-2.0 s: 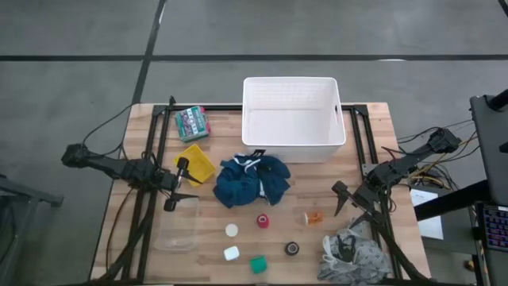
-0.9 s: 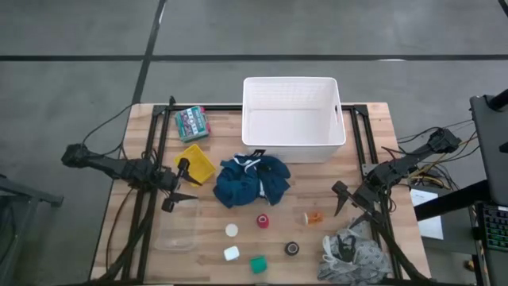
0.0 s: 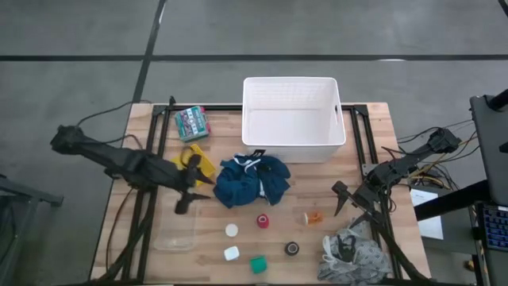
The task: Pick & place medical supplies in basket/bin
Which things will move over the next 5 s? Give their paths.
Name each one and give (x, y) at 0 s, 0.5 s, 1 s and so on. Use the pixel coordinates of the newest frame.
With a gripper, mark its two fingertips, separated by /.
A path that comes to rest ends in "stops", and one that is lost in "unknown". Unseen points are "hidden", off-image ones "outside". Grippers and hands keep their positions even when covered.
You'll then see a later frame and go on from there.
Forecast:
robot's left gripper: (215, 185)/(212, 198) (232, 211)/(228, 226) (248, 220)/(245, 234) (258, 216)/(256, 231) (262, 214)/(260, 228) (263, 213)/(261, 231) (263, 211)/(261, 234) (263, 204)/(262, 224) (262, 203)/(261, 223) (261, 206)/(260, 226) (261, 208)/(260, 226)

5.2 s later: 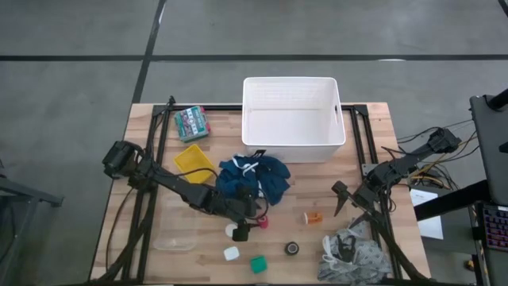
pink bandage roll: (263, 221) (263, 221) (263, 221) (263, 223) (261, 223) (247, 214) (227, 197) (206, 176) (194, 162) (194, 163) (197, 168)
robot's left gripper: (261, 209)/(260, 225) (261, 212)/(260, 222) (261, 213)/(260, 221) (261, 214)/(260, 222) (259, 217)/(258, 225) (246, 208)/(245, 217) (222, 188)/(223, 196) (200, 166)/(204, 171) (185, 153)/(191, 155) (185, 153)/(191, 154) (189, 160)/(194, 159)

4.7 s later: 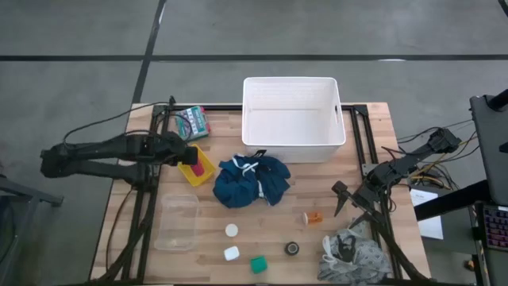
pink bandage roll: (196, 166) (198, 169) (195, 176) stops
small yellow basket: (194, 165) (195, 166) (191, 173) stops
robot's left gripper: (187, 157)/(193, 157) (189, 162)/(195, 161) (188, 167)/(193, 166) (187, 168)/(197, 165) (189, 166)/(200, 164) (200, 153)/(209, 157) (211, 166)/(214, 179) (220, 199)/(218, 216) (241, 235)/(239, 255) (252, 252)/(253, 272) (254, 256)/(256, 275)

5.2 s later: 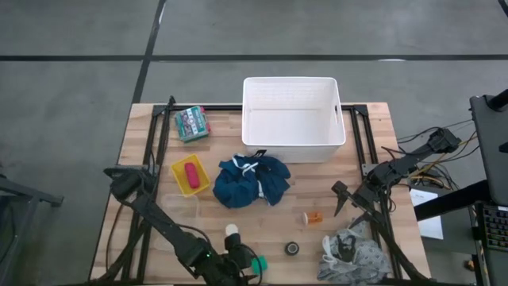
robot's left gripper: (255, 258)/(257, 277) (262, 263)/(265, 281) (262, 257)/(264, 275) (261, 252)/(263, 269) (258, 251)/(260, 268) (256, 246)/(259, 262) (254, 245)/(258, 261) (253, 252)/(256, 268) (252, 255)/(254, 271) (252, 258)/(253, 269) (252, 260)/(253, 269)

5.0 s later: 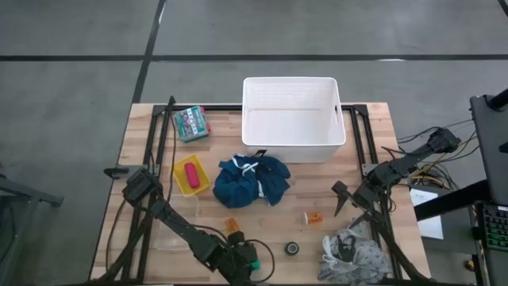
green bandage roll: (252, 262) (242, 245) (228, 223) (196, 188) hidden hidden hidden hidden hidden hidden (187, 176)
robot's left gripper: (252, 260)/(253, 269) (253, 252)/(254, 261) (226, 218)/(232, 224) (197, 191)/(205, 193) (183, 175)/(191, 175) (179, 174)/(186, 173) (177, 173)/(184, 170) (178, 173)/(185, 171) (180, 175)/(187, 173) (180, 176)/(191, 173) (180, 171)/(192, 168)

